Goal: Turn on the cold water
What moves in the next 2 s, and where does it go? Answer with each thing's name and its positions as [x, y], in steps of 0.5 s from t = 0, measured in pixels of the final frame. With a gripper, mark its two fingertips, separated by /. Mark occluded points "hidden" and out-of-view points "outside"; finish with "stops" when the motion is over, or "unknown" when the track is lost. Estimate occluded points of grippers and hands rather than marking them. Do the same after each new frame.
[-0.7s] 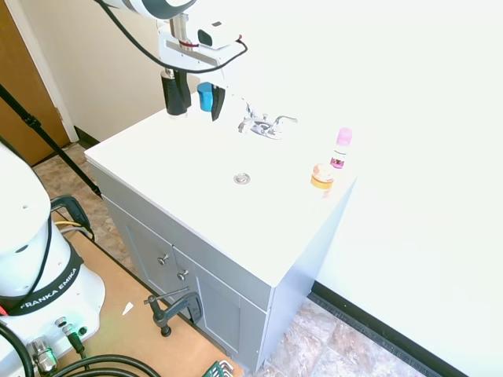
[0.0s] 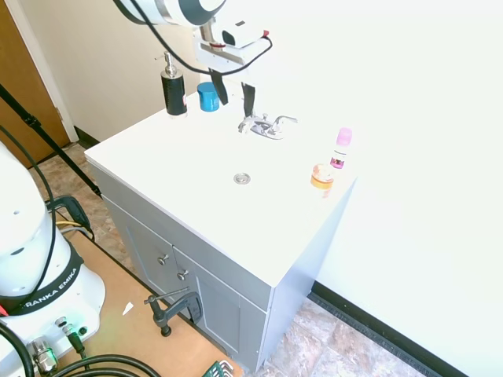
gripper: [255, 103]/[234, 93] [287, 101]/[268, 93] [310, 107]/[291, 100] [317, 116]/[299, 108] [312, 120]/[294, 112]

